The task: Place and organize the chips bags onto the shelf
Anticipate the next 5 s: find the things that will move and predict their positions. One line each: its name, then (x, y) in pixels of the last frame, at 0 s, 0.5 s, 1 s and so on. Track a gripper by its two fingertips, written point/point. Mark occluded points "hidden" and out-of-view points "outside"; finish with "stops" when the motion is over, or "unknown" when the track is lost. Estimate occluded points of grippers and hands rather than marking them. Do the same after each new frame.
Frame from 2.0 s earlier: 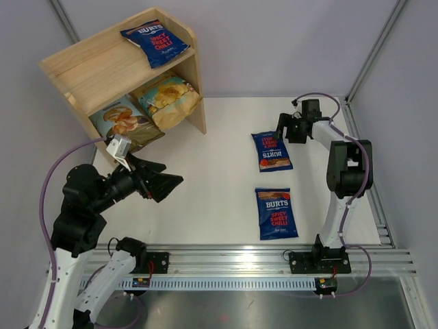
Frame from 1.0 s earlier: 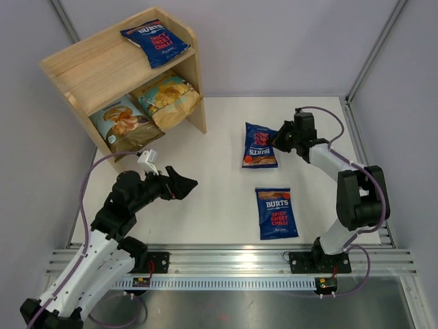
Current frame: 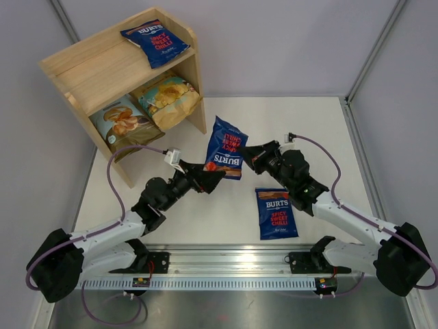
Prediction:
blue Burts chips bag: (226, 149) (218, 148) (199, 124) (123, 59) (113, 55) (115, 57) (115, 60) (114, 62) stops
robot's left gripper: (211, 166)/(224, 171) (219, 167)/(220, 167) (203, 144)/(204, 145) (131, 69)/(133, 67) (115, 57)/(117, 54) (123, 68)/(124, 64) (121, 72)/(127, 53) (111, 78)/(124, 58) (100, 80)/(118, 57) (100, 105)/(124, 90) (127, 156)/(149, 149)
robot's right gripper: (238, 148)/(238, 148) (232, 147)/(233, 149) (262, 141)/(270, 154) (276, 149)/(286, 161) (285, 153)/(296, 165) (289, 155)/(301, 166) (291, 155)/(303, 167) (274, 155)/(291, 164) (252, 161)/(274, 163) (285, 177)/(305, 184) (287, 192)/(300, 200)

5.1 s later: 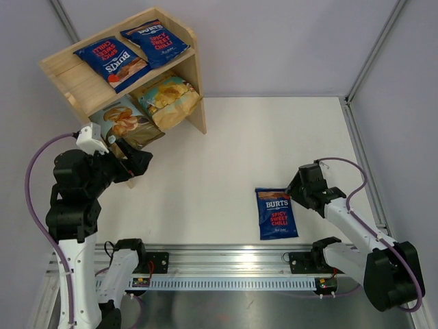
blue Burts chips bag: (276, 213) (277, 213) (277, 205) (276, 187) (269, 183) (259, 182) (251, 187) (260, 182) (266, 171) (268, 158) (261, 150)
robot's left gripper: (128, 160)/(151, 153) (147, 179)/(167, 175) (205, 198)/(221, 205) (249, 194)/(263, 209) (275, 189)/(278, 192) (254, 182)/(255, 184) (254, 199)/(254, 202) (265, 196)/(265, 199) (254, 184)/(257, 199) (247, 176)/(250, 182) (246, 174)/(247, 176)
robot's right gripper: (286, 192)/(298, 199) (285, 198)/(287, 199) (283, 186)/(283, 186) (283, 167)/(283, 167) (283, 166)/(283, 166) (277, 166)/(284, 168) (270, 189)/(270, 178) (269, 188)/(269, 184) (273, 172)/(273, 171) (273, 161)/(273, 161) (276, 159)/(273, 160)

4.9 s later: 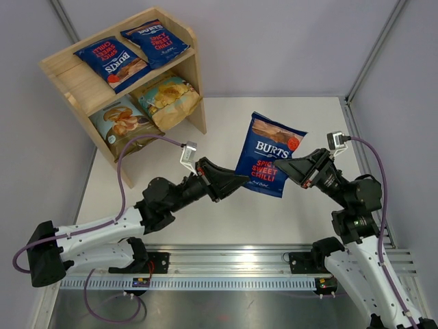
blue Burts chips bag: (270, 155) (236, 135) (162, 70) (91, 58) (67, 66) (62, 70) (66, 71) (70, 69) (72, 72) (75, 73) (78, 73)
robot's left gripper: (248, 174)/(249, 176) (220, 160)/(221, 161) (161, 100)/(163, 99) (91, 75)/(92, 73) (70, 86)/(71, 83) (69, 90)/(70, 87) (72, 90)/(73, 87) (76, 88)/(78, 80) (66, 87)/(75, 68) (63, 95)/(71, 85) (65, 88)/(67, 86)
robot's right gripper: (275, 160)/(274, 160) (279, 154)/(285, 159) (281, 159)/(291, 167) (282, 161)/(293, 169) (280, 164)/(292, 172) (280, 165)/(293, 173) stops

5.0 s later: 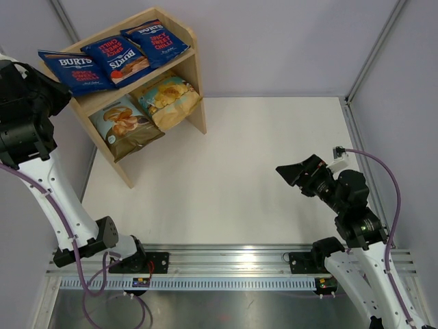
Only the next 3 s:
robot's left gripper: (65, 88)/(67, 86) (76, 85)/(77, 84) (63, 88)/(73, 76) (60, 133)/(87, 113) (110, 178)/(137, 172) (121, 185)/(147, 185) (129, 189)/(153, 188)
robot's right gripper: (278, 168)/(291, 176) (277, 168)/(290, 177) (277, 169)/(290, 177) (285, 165)/(304, 170) (307, 168)/(334, 170) (316, 176)/(345, 177) (312, 176)/(340, 177)

